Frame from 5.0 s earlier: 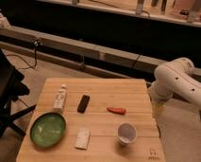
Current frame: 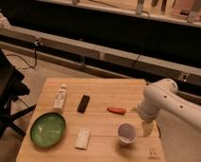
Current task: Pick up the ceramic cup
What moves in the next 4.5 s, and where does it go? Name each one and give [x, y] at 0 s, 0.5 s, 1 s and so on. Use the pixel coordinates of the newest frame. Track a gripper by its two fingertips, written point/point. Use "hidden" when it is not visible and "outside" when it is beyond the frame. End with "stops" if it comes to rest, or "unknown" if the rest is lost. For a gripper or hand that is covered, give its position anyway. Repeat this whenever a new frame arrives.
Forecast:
pale ceramic cup: [127, 134] [127, 134] [127, 134] [127, 134] [127, 134] [127, 134] [127, 134] [127, 134] [125, 133] [123, 129]
robot's right gripper: [144, 136]/[132, 113] [143, 138]/[131, 116] [140, 135]/[126, 114] [121, 131]/[104, 112] [116, 131]/[99, 113] [124, 131]/[107, 113] [124, 134]/[108, 116] [124, 133]/[109, 116] [119, 128]/[114, 122] [117, 120]/[116, 119]

